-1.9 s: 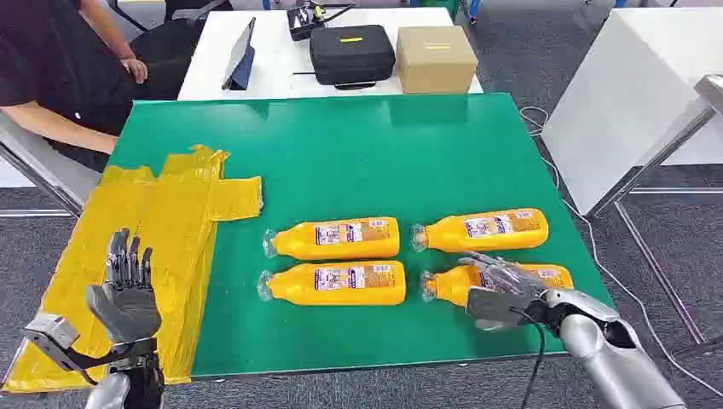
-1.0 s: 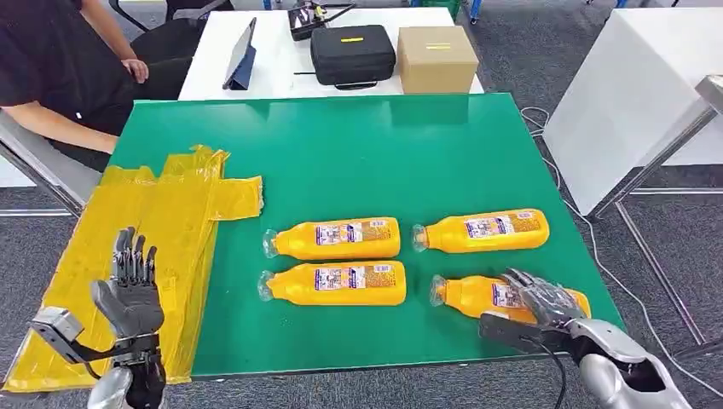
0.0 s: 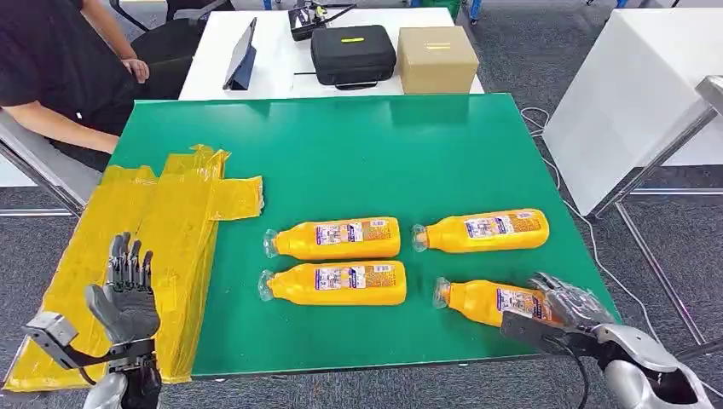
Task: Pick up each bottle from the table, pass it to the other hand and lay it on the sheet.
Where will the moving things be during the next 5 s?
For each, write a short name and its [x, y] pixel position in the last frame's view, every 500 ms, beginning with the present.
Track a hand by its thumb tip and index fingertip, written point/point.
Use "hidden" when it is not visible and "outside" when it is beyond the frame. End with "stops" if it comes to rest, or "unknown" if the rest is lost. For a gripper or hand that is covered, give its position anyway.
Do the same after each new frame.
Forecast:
orange detergent bottle: [515, 306] [515, 307] [514, 313] [506, 306] [473, 269] [414, 194] [291, 159] [206, 206] [188, 235] [185, 238] [186, 243]
left robot hand: [90, 289]/[117, 237] [84, 295]/[111, 241] [80, 296]/[107, 243] [81, 297]/[107, 243] [103, 295]/[105, 250] [160, 264]/[127, 214] [193, 245]/[150, 190] [209, 234]/[159, 184] [208, 237]/[163, 177] [204, 240]/[165, 186] [206, 241]/[176, 205]
right robot hand: [524, 337]/[530, 280] [531, 338]/[539, 282] [531, 341]/[544, 295] [527, 334]/[542, 293] [494, 310]/[509, 255] [424, 245]/[448, 190] [321, 210]/[336, 162] [255, 243]/[263, 195] [232, 279]/[247, 223] [228, 282]/[242, 228] [229, 284]/[245, 230]

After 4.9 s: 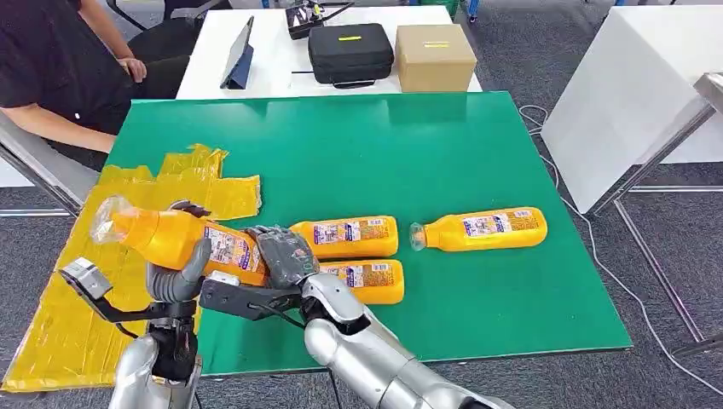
orange detergent bottle: [186, 243] [186, 243] [185, 248] [196, 246] [203, 244] [207, 248] [211, 250] [213, 250] [214, 250] [199, 201] [179, 140]
left robot hand: [206, 241]/[176, 204] [206, 241]/[176, 206] [207, 245]/[176, 211] [216, 256]/[184, 215] [227, 266]/[214, 213] [243, 270]/[230, 211] [198, 278]/[182, 216] [109, 289]/[102, 227] [20, 301]/[22, 237] [2, 304]/[5, 241] [1, 306]/[3, 243]
right robot hand: [229, 284]/[245, 230] [229, 284]/[245, 230] [242, 270]/[261, 197] [282, 250]/[301, 171] [322, 240]/[332, 168] [343, 238]/[346, 169] [349, 253]/[350, 186] [350, 277]/[350, 215] [351, 301]/[350, 243] [355, 310]/[353, 254] [359, 314]/[357, 261]
human hand on the left: outside outside outside outside outside outside outside outside [175, 211]/[154, 229] [172, 177]/[164, 193] [169, 134]/[177, 147]

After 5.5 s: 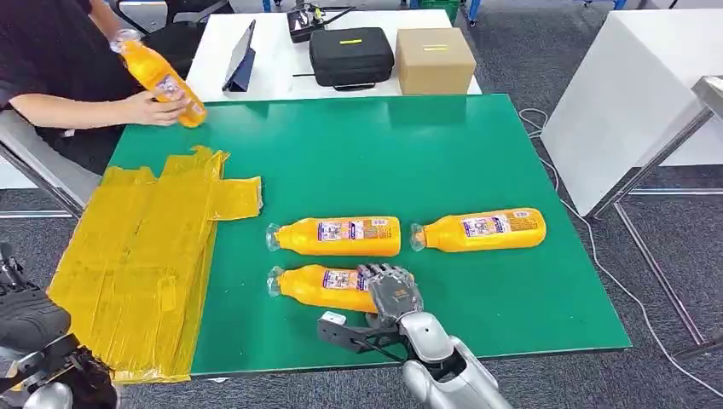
orange detergent bottle: [159, 79] [195, 72] [209, 69] stops
orange detergent bottle: [342, 289] [312, 246] [293, 192] [244, 193] [181, 227] [154, 237] [154, 235] [160, 236] [165, 238] [152, 234] [194, 245]
left robot hand: [0, 307]/[2, 245] [16, 294]/[18, 235] [87, 269]/[76, 216] [148, 248]/[119, 199] [159, 238]/[125, 191] [160, 234]/[126, 185] [165, 230]/[137, 186] [172, 229]/[149, 191] [179, 230]/[157, 194] [185, 226]/[142, 192] [221, 265]/[201, 209]
right robot hand: [364, 319]/[360, 268] [342, 286]/[340, 227] [325, 238]/[328, 178] [278, 235]/[283, 179] [229, 266]/[226, 207] [213, 276]/[204, 212] [214, 275]/[206, 211] [218, 278]/[211, 214] [223, 285]/[217, 218] [243, 263]/[260, 183] [261, 244]/[278, 171]
human hand on the left: [165, 92]/[190, 101] [175, 92]/[190, 102] [145, 123]/[152, 135] outside outside outside outside outside outside outside outside

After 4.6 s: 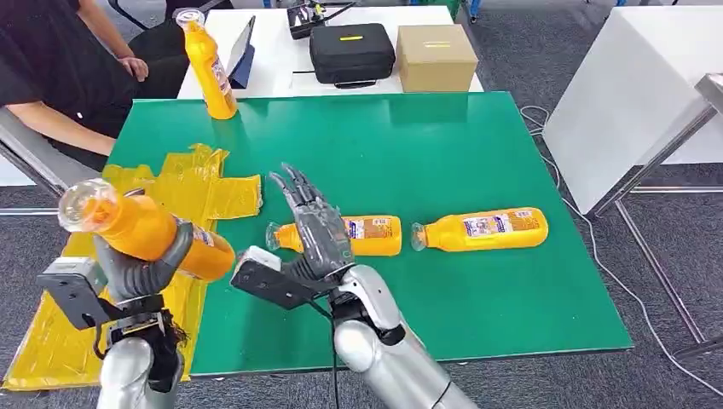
orange detergent bottle: [149, 233] [206, 249] [196, 267] [206, 270] [216, 267] [183, 278] [181, 294] [181, 280] [186, 202] [192, 124] [197, 93]
left robot hand: [186, 225]/[138, 192] [229, 276]/[217, 214] [227, 285]/[210, 229] [233, 293]/[213, 236] [234, 293]/[214, 234] [159, 275]/[130, 246] [23, 324]/[23, 267] [14, 325]/[17, 261] [23, 314]/[28, 251] [33, 302]/[39, 240] [45, 280]/[51, 221]
right robot hand: [247, 255]/[271, 174] [264, 241]/[280, 171] [251, 250]/[263, 171] [244, 254]/[251, 174] [244, 254]/[250, 175] [275, 229]/[287, 166] [315, 244]/[332, 200] [341, 259]/[364, 221] [336, 260]/[355, 222] [332, 262]/[346, 222] [323, 259]/[336, 219]
human hand on the left: outside outside outside outside [124, 114]/[131, 127] [71, 93]/[104, 96] [138, 237]/[121, 251] [157, 258]/[147, 275] [169, 195]/[169, 211] [181, 132]/[190, 147] [183, 104]/[194, 131]

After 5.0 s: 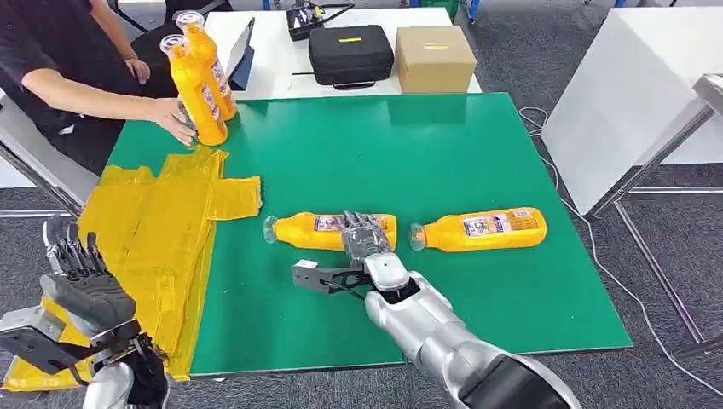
orange detergent bottle: [333, 232] [343, 231] [347, 232] [348, 235] [350, 236] [352, 234] [355, 234] [328, 220] [280, 196] [240, 179] [234, 188]
left robot hand: [45, 280]/[51, 221] [51, 275]/[57, 220] [57, 274]/[63, 219] [65, 274]/[71, 220] [73, 273]/[81, 218] [82, 266]/[93, 210] [93, 257]/[105, 203] [125, 249]/[123, 199] [168, 243]/[144, 197] [205, 237]/[161, 195] [213, 236]/[165, 193]
right robot hand: [323, 259]/[336, 219] [330, 260]/[346, 215] [337, 261]/[357, 214] [346, 261]/[369, 214] [361, 259]/[378, 216] [372, 256]/[381, 218] [376, 259]/[385, 219] [354, 251]/[365, 207] [316, 236]/[328, 184] [285, 225]/[298, 168] [281, 233]/[290, 175]
human hand on the left: [183, 104]/[194, 131] [139, 134]/[144, 150] outside outside outside outside outside outside outside outside outside

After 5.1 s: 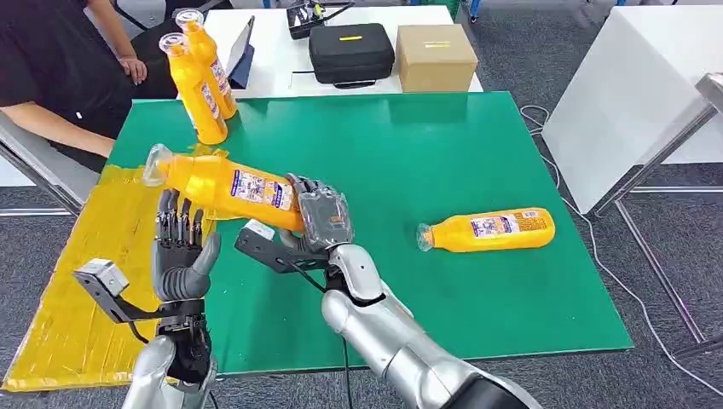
orange detergent bottle: [233, 190] [210, 226] [186, 273] [183, 272] [179, 270] [178, 267] [169, 262] [159, 260] [166, 265] [173, 269] [181, 258]
left robot hand: [215, 236]/[166, 192] [208, 241]/[159, 206] [181, 264]/[139, 221] [185, 262]/[149, 225] [189, 260]/[159, 228] [190, 256]/[162, 228] [191, 255]/[145, 233] [199, 264]/[136, 244] [207, 279]/[166, 242] [215, 293]/[196, 241] [236, 306]/[216, 249]
right robot hand: [280, 235]/[288, 176] [264, 269]/[267, 211] [247, 312]/[238, 252] [244, 315]/[234, 250] [240, 319]/[230, 248] [246, 308]/[249, 231] [282, 279]/[310, 203] [321, 263]/[349, 194] [323, 260]/[347, 191] [325, 257]/[344, 188] [325, 254]/[342, 186]

